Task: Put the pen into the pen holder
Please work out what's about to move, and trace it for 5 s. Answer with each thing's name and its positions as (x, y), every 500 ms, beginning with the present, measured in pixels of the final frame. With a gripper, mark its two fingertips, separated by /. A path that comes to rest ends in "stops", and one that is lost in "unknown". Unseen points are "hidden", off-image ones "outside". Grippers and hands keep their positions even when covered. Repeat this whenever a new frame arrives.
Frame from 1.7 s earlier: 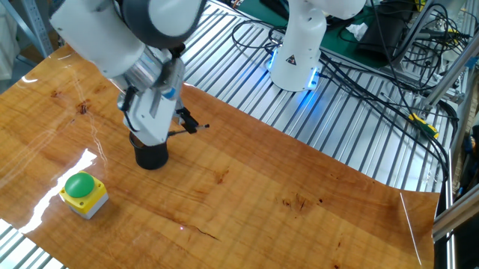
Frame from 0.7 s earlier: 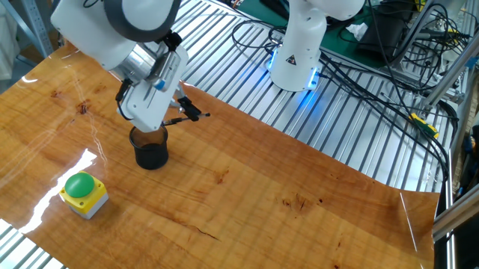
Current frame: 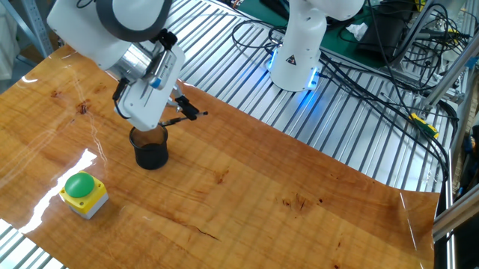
black pen: (183, 119) (179, 122) (175, 125) (173, 126) (170, 127) (168, 128) (165, 129) (163, 129) (161, 130) (155, 130) (155, 131)
gripper: (197, 116)/(197, 117) (189, 117)/(189, 118) (188, 121)/(188, 121) (187, 122)/(187, 122) (182, 121)/(182, 122) (181, 123)/(180, 123) (177, 123)/(177, 124) (175, 124)/(175, 125) (173, 125)/(173, 125) (167, 124)/(167, 125) (168, 125)/(168, 126)

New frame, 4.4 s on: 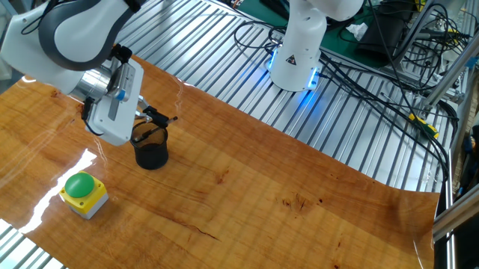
gripper: (167, 124)/(167, 125) (167, 125)/(167, 126) (171, 125)/(171, 126) (171, 125)/(171, 126) (172, 125)/(171, 126) (172, 125)/(171, 126) (172, 125)/(171, 126) (174, 111)/(170, 141) (174, 112)/(170, 141) (179, 111)/(178, 141) (184, 110)/(188, 140)

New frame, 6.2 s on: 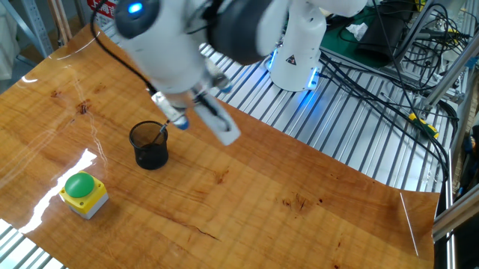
gripper: (184, 110)/(188, 140) (220, 126)/(220, 126) (220, 130)/(220, 130) (221, 135)/(221, 135) (224, 142)/(224, 142) (226, 139)/(226, 139) stops

